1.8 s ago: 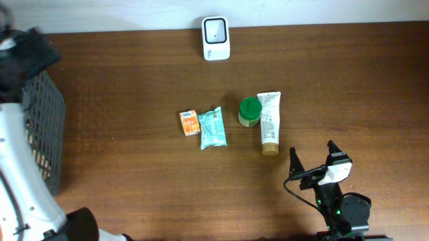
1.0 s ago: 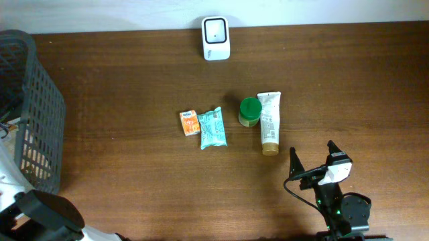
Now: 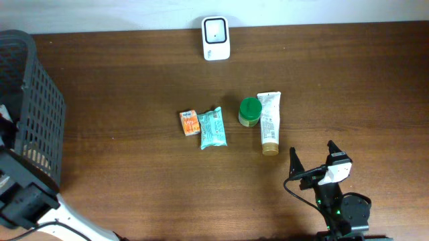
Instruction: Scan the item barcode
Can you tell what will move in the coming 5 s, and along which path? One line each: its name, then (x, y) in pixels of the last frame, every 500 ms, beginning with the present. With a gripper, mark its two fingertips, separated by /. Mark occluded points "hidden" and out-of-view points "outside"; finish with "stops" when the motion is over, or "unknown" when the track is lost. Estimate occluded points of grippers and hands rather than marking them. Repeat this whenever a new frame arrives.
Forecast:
tan and brown snack pouch: (13, 151) (8, 151) (3, 151) (2, 143) (3, 110) (9, 56) (118, 100) (155, 122) (157, 127) stops
robot's left gripper: (6, 154)/(30, 140) (9, 167)/(30, 154) (15, 162)/(16, 162) (12, 157)/(12, 157) outside outside (134, 106)/(134, 106) (160, 124)/(160, 124) (153, 131)/(177, 117) (142, 78)/(178, 74) (120, 70)/(155, 72)

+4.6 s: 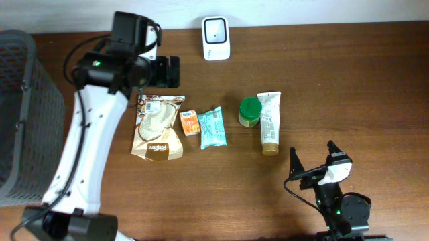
robot's left gripper: (140, 72)/(177, 72) (117, 69)/(153, 72) stops
robot's right gripper: (292, 148)/(326, 144) (285, 151)/(318, 143) (281, 147)/(311, 138) (283, 116)/(309, 120) (269, 132)/(286, 135) (246, 110)/(268, 110) (241, 104)/(264, 100) (241, 116)/(259, 101) (243, 112)/(257, 105) (236, 105)/(256, 116) (230, 96)/(258, 95)

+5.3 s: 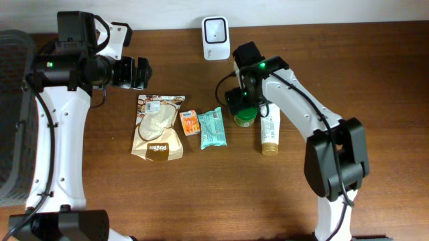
green-lidded jar: (245, 113) (245, 113) (245, 113) (244, 114) (245, 115) (246, 115) (246, 115) (246, 115) (243, 114) (230, 106) (229, 94)
robot's right gripper: (233, 108)/(259, 100) (235, 110)/(255, 106) (239, 107)/(253, 110) (241, 103)/(249, 115) (239, 98)/(261, 116) (230, 106)/(258, 100) (232, 112)/(259, 109) (234, 115)/(257, 113) (237, 115)/(254, 114) (223, 99)/(236, 100) (228, 77)/(232, 84)

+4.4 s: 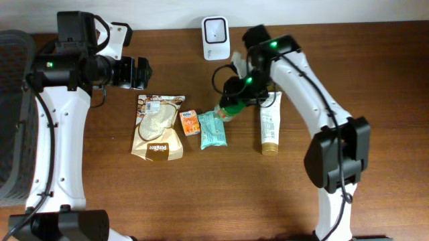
green-lidded jar: (230, 108) (229, 96) (228, 84) (224, 64) (219, 37) (214, 11) hidden hidden (243, 80) (279, 83) (321, 91)
robot's right gripper: (224, 104)/(239, 104) (228, 79)/(233, 85) (233, 73)/(236, 82) (233, 77)/(244, 80) (212, 29)/(227, 22) (217, 27)/(223, 14) (218, 24)/(222, 11) (221, 27)/(229, 15) (235, 73)/(248, 65) (285, 82)/(301, 82) (313, 91)/(327, 94)

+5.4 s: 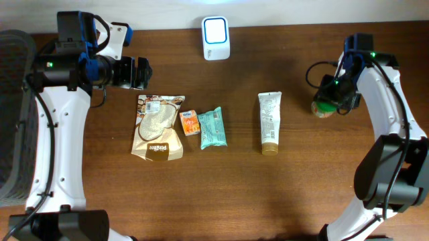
green-lidded jar: (325, 105) (336, 114) (350, 115) (354, 115) (356, 113) (356, 113) hidden hidden (356, 113) (356, 113) hidden
white tube with gold cap: (269, 123) (269, 123) (269, 123) (269, 123) (269, 123) (269, 123) (269, 123) (269, 124) (269, 123) (272, 124) (278, 119)
robot's right gripper: (319, 102)/(333, 106) (341, 111)/(354, 118) (353, 107)/(365, 115) (342, 110)/(368, 128) (329, 100)/(360, 112) (280, 97)/(309, 97) (267, 117)/(289, 121) (262, 126)/(276, 128) (233, 125)/(248, 124) (252, 145)/(267, 144) (277, 120)/(292, 122)

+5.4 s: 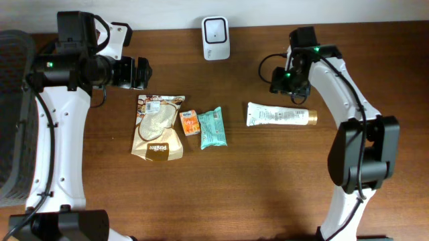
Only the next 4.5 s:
white tube with gold cap: (282, 115) (280, 118) (282, 124) (282, 125) (282, 125) (278, 124) (272, 123) (267, 121) (264, 121) (262, 121)
robot's right gripper: (271, 90)/(286, 93) (242, 108)/(256, 109) (243, 122)/(258, 122) (290, 113)/(308, 116) (296, 127)/(311, 131) (294, 121)/(308, 124) (276, 113)/(289, 117) (270, 118)/(282, 119) (266, 128)/(276, 129) (264, 128)/(266, 128)

